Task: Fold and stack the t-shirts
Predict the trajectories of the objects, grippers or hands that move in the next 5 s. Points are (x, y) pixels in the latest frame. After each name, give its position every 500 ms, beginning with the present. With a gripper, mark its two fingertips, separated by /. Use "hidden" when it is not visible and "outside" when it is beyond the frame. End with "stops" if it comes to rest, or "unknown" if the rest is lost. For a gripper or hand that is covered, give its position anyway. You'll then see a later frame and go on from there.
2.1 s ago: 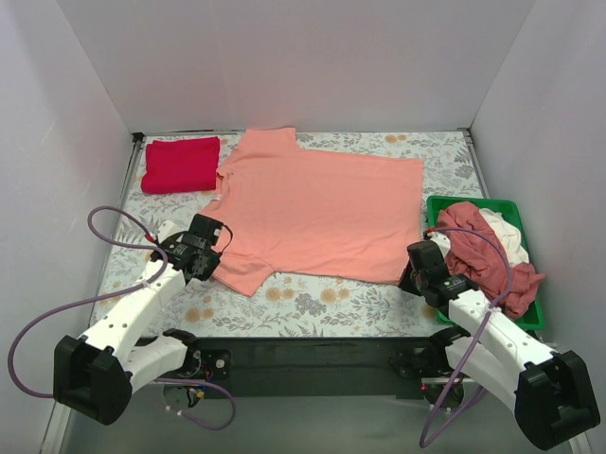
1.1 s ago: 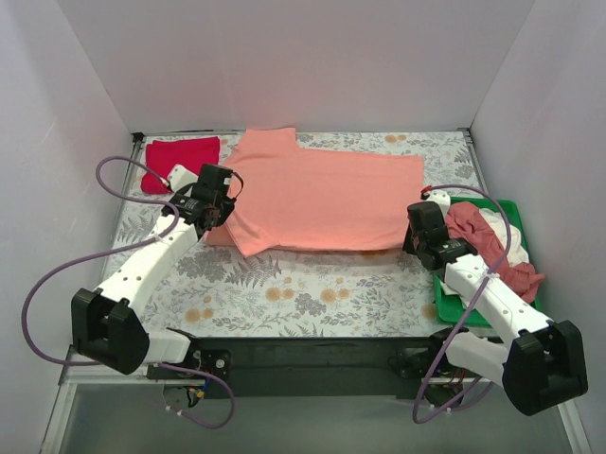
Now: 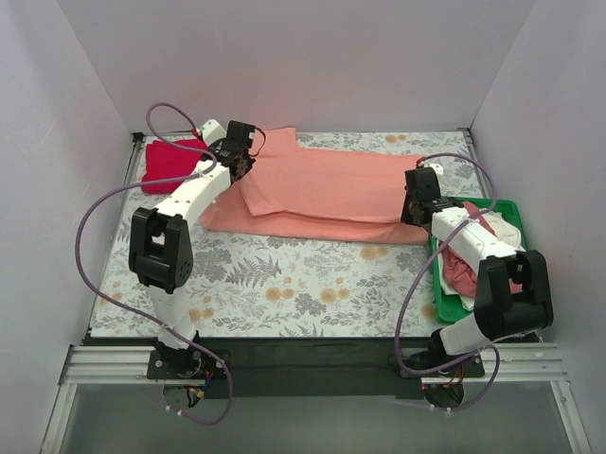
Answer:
salmon pink t-shirt: (314, 190) (316, 190) (316, 190) (316, 192) (312, 208) (305, 236) (302, 249) stops
robot's left gripper: (239, 164)/(239, 164) (247, 161)/(250, 154) (244, 190)/(254, 165) (239, 217)/(247, 191) (231, 245)/(236, 217) (217, 296)/(216, 266) (206, 299)/(204, 267) (240, 283)/(243, 259) (245, 284)/(247, 272) (247, 280)/(247, 280) (248, 273)/(248, 273)
robot's right gripper: (414, 217)/(414, 217) (411, 211)/(416, 212) (381, 205)/(410, 207) (366, 225)/(393, 225) (368, 244)/(395, 243) (365, 273)/(392, 270) (354, 279)/(381, 270) (352, 275)/(380, 267) (354, 276)/(382, 269) stops

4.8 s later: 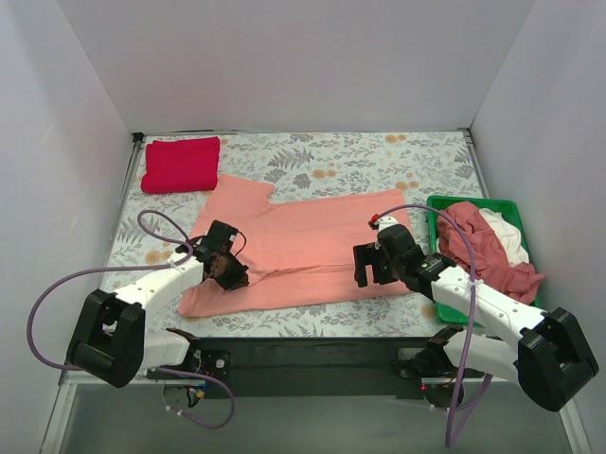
robot's left gripper: (247, 279)/(247, 279) (254, 260)/(254, 260) (264, 251)/(264, 251) (268, 247)/(268, 247) (271, 240)/(272, 240) (263, 232)/(278, 207) (243, 188)/(254, 162) (229, 184)/(239, 162) (229, 182)/(236, 167) (228, 181)/(231, 176) (229, 180)/(229, 180)
robot's right gripper: (356, 275)/(385, 269) (358, 272)/(388, 266) (361, 271)/(391, 265) (361, 269)/(392, 263) (361, 267)/(391, 260) (359, 262)/(390, 256) (363, 256)/(395, 252) (368, 256)/(399, 253) (369, 256)/(401, 253) (371, 257)/(403, 254) (375, 253)/(407, 251)

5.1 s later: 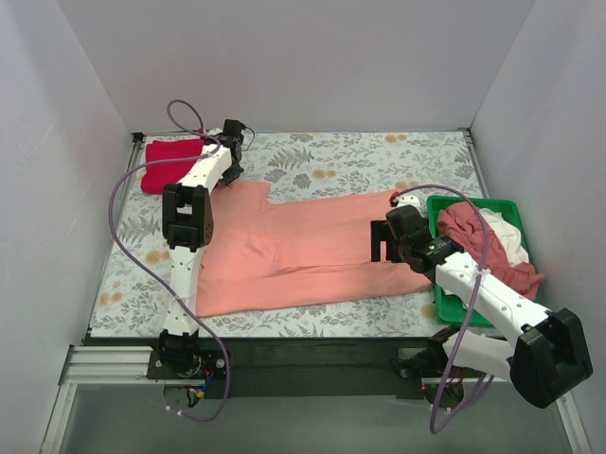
salmon pink t-shirt: (301, 250) (302, 251) (302, 251) (302, 252) (302, 253) (303, 255) (304, 259) (304, 267) stops
robot's left gripper: (230, 181)/(230, 181) (239, 187)/(239, 187) (233, 188)/(233, 188) (232, 192)/(232, 192) (232, 202)/(232, 202) (229, 203)/(229, 203) (220, 215)/(220, 215) (207, 236)/(207, 236) (204, 252)/(204, 252) (210, 281)/(211, 274) (220, 280)/(228, 255)
robot's right gripper: (377, 250)/(409, 248) (377, 197)/(408, 200) (371, 184)/(399, 185) (378, 192)/(402, 192) (390, 196)/(397, 196) (393, 197)/(393, 197) (400, 200)/(400, 200) (404, 216)/(404, 216) (407, 225)/(407, 225) (404, 247)/(419, 248) (386, 237)/(418, 240)

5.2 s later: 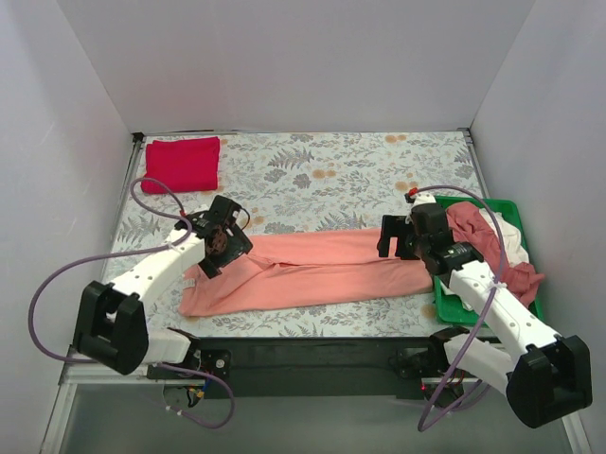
salmon pink t-shirt: (303, 271) (303, 271) (303, 271) (303, 271) (303, 271) (303, 271) (303, 271) (310, 264) (318, 255) (329, 245) (328, 240)
robot's left gripper: (229, 272)/(238, 246) (243, 277)/(253, 252) (257, 284)/(270, 258) (267, 297)/(283, 273) (260, 289)/(278, 264) (276, 289)/(294, 265) (268, 279)/(285, 253) (237, 284)/(245, 256) (255, 236)/(264, 212) (315, 179)/(326, 155) (326, 168)/(332, 143)
robot's right gripper: (380, 244)/(410, 245) (377, 246)/(407, 244) (377, 246)/(407, 245) (377, 248)/(407, 247) (376, 252)/(406, 251) (373, 252)/(403, 250) (373, 252)/(402, 250) (362, 253)/(390, 250) (360, 263)/(386, 259) (323, 311)/(344, 300) (311, 314)/(332, 301)

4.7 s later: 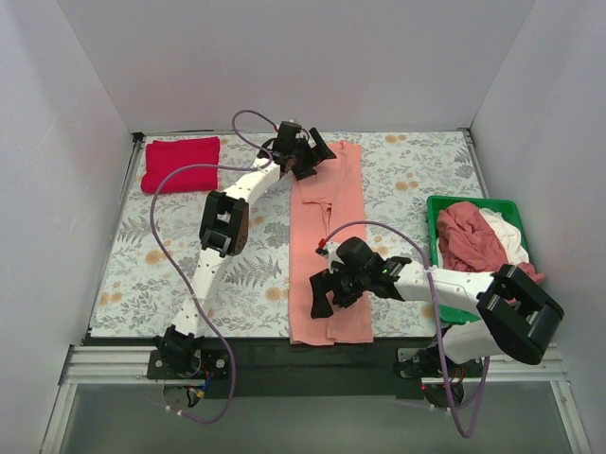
salmon pink t-shirt: (329, 243) (328, 238) (328, 238) (328, 238) (328, 238) (328, 238) (328, 238) (328, 231) (328, 213) (328, 203) (328, 200)
robot's left gripper: (323, 175)/(332, 150) (323, 167)/(330, 141) (305, 144)/(319, 113) (287, 295)/(308, 269) (284, 332)/(301, 313) (288, 332)/(290, 329) (290, 329)/(290, 329) (308, 292)/(308, 292) (308, 240)/(308, 240) (306, 212)/(306, 212) (306, 204)/(306, 204)
robot's right gripper: (312, 314)/(333, 301) (313, 306)/(335, 293) (333, 284)/(359, 277) (343, 310)/(370, 305) (349, 332)/(372, 329) (354, 332)/(370, 331) (362, 329)/(362, 329) (358, 299)/(358, 299) (357, 251)/(357, 251) (357, 223)/(357, 223) (358, 211)/(358, 211)

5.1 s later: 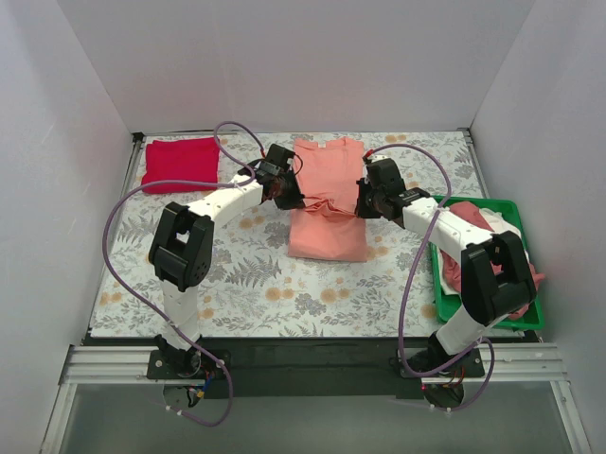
salmon pink t-shirt: (328, 200) (328, 200) (328, 200) (328, 200) (329, 204) (331, 208) (331, 209) (329, 211) (316, 244) (315, 235) (315, 227)
robot's left gripper: (306, 203)/(306, 203) (298, 207)/(304, 198) (297, 224)/(309, 204) (307, 260)/(320, 239) (299, 276)/(310, 254) (290, 276)/(300, 258) (297, 262)/(297, 262) (293, 268)/(293, 268) (274, 304)/(274, 304) (274, 263)/(274, 263) (277, 220)/(277, 220)
robot's right gripper: (358, 210)/(358, 210) (352, 207)/(364, 208) (342, 213)/(367, 214) (334, 249)/(354, 251) (333, 262)/(354, 261) (344, 268)/(368, 267) (354, 271)/(373, 272) (360, 272)/(360, 272) (358, 304)/(358, 304) (358, 275)/(358, 275) (363, 233)/(363, 233)

